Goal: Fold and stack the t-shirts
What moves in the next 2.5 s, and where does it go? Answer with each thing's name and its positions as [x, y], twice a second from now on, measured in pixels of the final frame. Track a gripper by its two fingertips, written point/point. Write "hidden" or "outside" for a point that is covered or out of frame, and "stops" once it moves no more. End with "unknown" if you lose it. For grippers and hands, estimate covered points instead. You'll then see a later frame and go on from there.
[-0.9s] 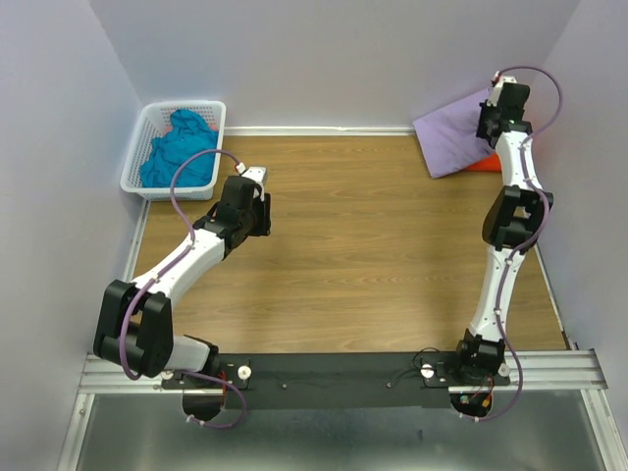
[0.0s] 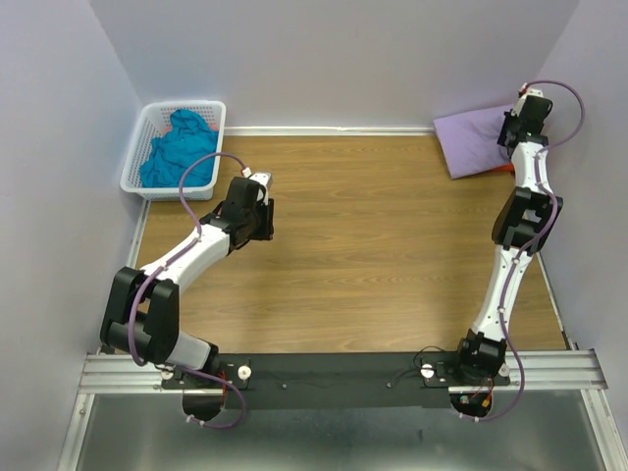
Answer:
folded purple t-shirt: [476, 140] [482, 143] [487, 145] stops
robot's left gripper: [262, 229]/[272, 230] [263, 230]/[273, 232] [264, 231]/[274, 232] [248, 205]/[260, 205] [192, 198]/[220, 188] [164, 225]/[196, 209]
robot's right gripper: [504, 138]/[504, 138] [511, 143]/[511, 143] [509, 147]/[526, 152] [511, 123]/[541, 133] [537, 128]/[573, 149] [547, 192]/[587, 215]

